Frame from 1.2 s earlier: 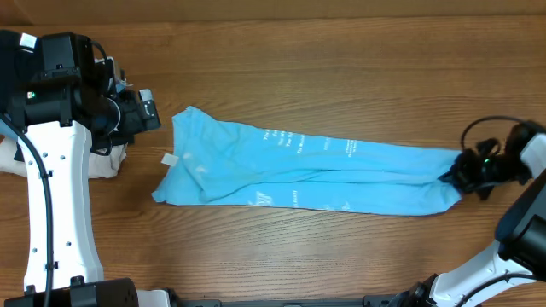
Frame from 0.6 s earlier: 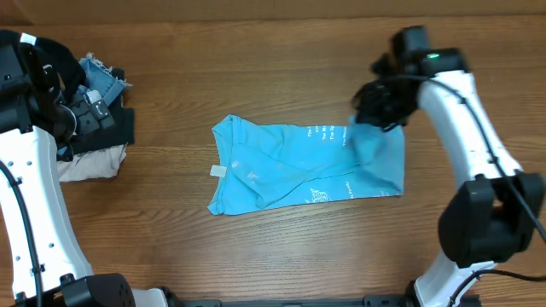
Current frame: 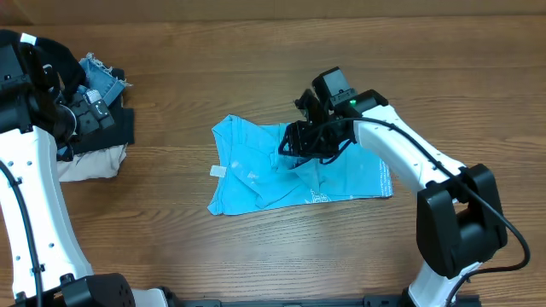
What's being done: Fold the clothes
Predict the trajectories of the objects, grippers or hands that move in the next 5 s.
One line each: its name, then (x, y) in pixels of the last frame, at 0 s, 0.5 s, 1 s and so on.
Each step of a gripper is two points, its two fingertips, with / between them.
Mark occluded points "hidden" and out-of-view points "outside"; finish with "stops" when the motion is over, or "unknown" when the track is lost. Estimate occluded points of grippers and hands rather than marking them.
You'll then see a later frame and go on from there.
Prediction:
light blue t-shirt: (298, 165) (298, 165) (298, 165) (300, 166) (267, 166) (239, 167) (247, 169) (247, 171) (254, 171) (250, 176) (247, 178)
robot's left gripper: (59, 144)/(106, 119) (60, 142)/(107, 117) (164, 172)/(196, 154) (219, 165)/(244, 161) (226, 187)/(226, 187) (221, 144)/(222, 144) (265, 166)/(282, 171) (223, 146)/(223, 146) (256, 151)/(257, 151) (213, 211)/(213, 211) (197, 177)/(229, 167)
robot's right gripper: (280, 152)/(299, 153) (294, 176)/(294, 176) (325, 132)/(343, 135) (356, 134)/(374, 140) (356, 136)/(374, 142) (356, 134)/(374, 140) (356, 136)/(374, 141) (357, 137)/(374, 143) (352, 141)/(369, 146) (341, 144)/(359, 148) (341, 145)/(360, 149)

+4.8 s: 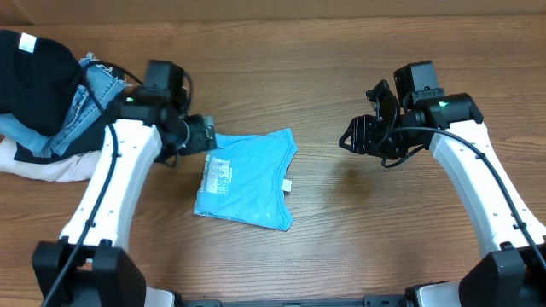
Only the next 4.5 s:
light blue t-shirt: (247, 178) (229, 143) (183, 56) (52, 75) (25, 80) stops
robot's left gripper: (177, 151)/(212, 142) (226, 174)/(239, 171) (157, 43)/(158, 42) (0, 119)/outside (21, 90)/(47, 68) (159, 129)/(215, 141) stops
robot's right gripper: (341, 144)/(360, 148) (341, 146)/(360, 150) (341, 147)/(360, 152) (343, 154)/(361, 161) (350, 127)/(376, 130) (413, 142)/(470, 144) stops

